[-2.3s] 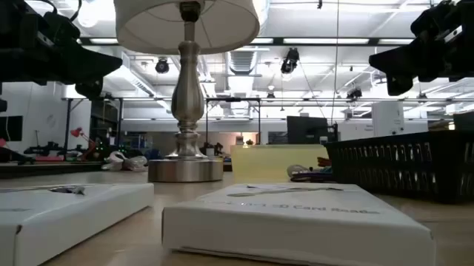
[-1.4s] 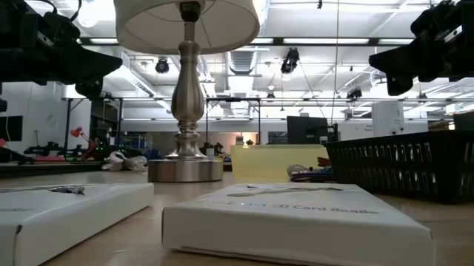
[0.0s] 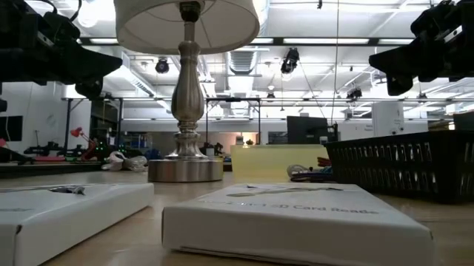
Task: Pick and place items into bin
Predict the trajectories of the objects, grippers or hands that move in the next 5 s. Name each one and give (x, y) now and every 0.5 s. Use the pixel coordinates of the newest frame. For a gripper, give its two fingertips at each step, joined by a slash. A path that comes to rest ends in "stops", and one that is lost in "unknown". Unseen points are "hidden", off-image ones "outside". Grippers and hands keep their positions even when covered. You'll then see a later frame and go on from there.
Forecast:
robot's left gripper: (118, 64)/(118, 64) (118, 64)/(118, 64) (118, 63)/(118, 63) (119, 44)/(119, 44) (122, 41)/(117, 31) (122, 42)/(114, 27) (118, 72)/(111, 56) (79, 27)/(72, 5) outside outside outside
robot's right gripper: (368, 61)/(368, 61) (368, 61)/(368, 61) (368, 52)/(368, 52) (372, 13)/(372, 13) outside outside/(359, 6) outside/(361, 14) outside/(367, 23) outside/(375, 17) outside outside

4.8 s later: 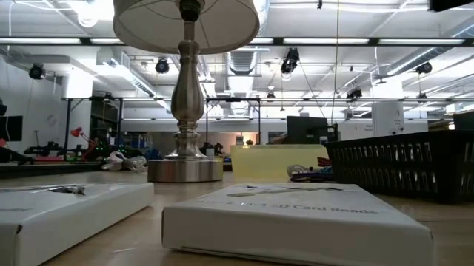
robot's right gripper: outside outside outside outside outside outside outside outside outside (417, 88)/(434, 92) (428, 117)/(443, 122)

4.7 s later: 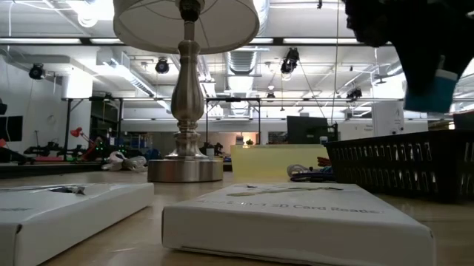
black and white box: hidden hidden hidden hidden hidden hidden hidden hidden hidden (432, 85) (395, 92)
robot's right gripper: (426, 96)/(442, 100) (430, 137)/(445, 143) (442, 139)/(466, 147) (356, 29)/(360, 64) outside outside/(440, 55) outside/(472, 163) outside outside (420, 47)/(394, 62) (397, 94)/(401, 100)

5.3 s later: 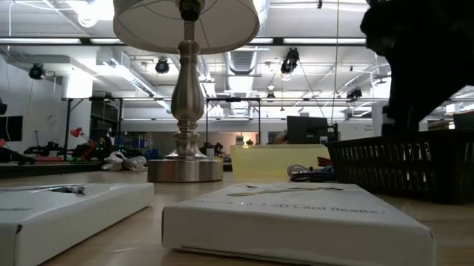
red cable bundle: (326, 163) (326, 163) (326, 163) (326, 163) (326, 163) (326, 163) (326, 162) (325, 154) (320, 122) (304, 119) (307, 135)
robot's right gripper: (397, 119)/(409, 125) (392, 119)/(409, 127) (368, 94)/(383, 104) (344, 75)/(345, 80) (355, 118)/(351, 118) (363, 156)/(354, 157) (359, 169)/(354, 169) (363, 167)/(362, 167) (306, 109)/(306, 110) (302, 122)/(302, 122) (303, 131)/(305, 133)

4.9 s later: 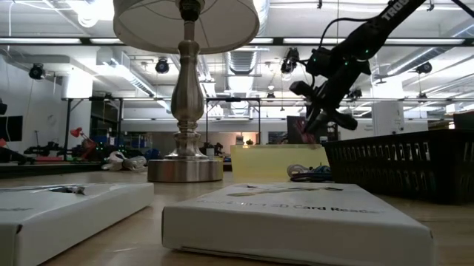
teal cable bundle: (323, 171) (323, 171) (323, 171) (323, 171) (323, 171) (322, 158) (322, 141) (319, 135) (315, 135) (313, 135) hidden
robot's right gripper: (303, 133)/(304, 134) (297, 122)/(303, 127) (305, 108)/(300, 110) (325, 131)/(313, 132) (336, 167)/(324, 168) (334, 174)/(330, 174) (334, 154)/(334, 154) (285, 97)/(285, 97) (295, 118)/(295, 118) (310, 134)/(310, 134) (308, 133)/(311, 135)

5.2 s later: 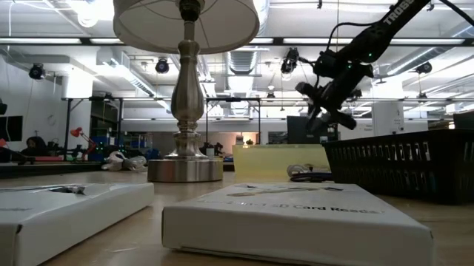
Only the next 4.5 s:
white cable bundle: (302, 171) (302, 171) (302, 171) (302, 171) (302, 171) (302, 171) (302, 171) (302, 171) (303, 168) (300, 155)
robot's right gripper: (303, 129)/(308, 132) (285, 95)/(281, 103) (303, 130)/(296, 132) (312, 157)/(303, 159) (306, 167)/(296, 167) (307, 169)/(299, 168) (303, 158)/(291, 157) (303, 172)/(289, 169) (307, 175)/(301, 174) (296, 149)/(296, 150)

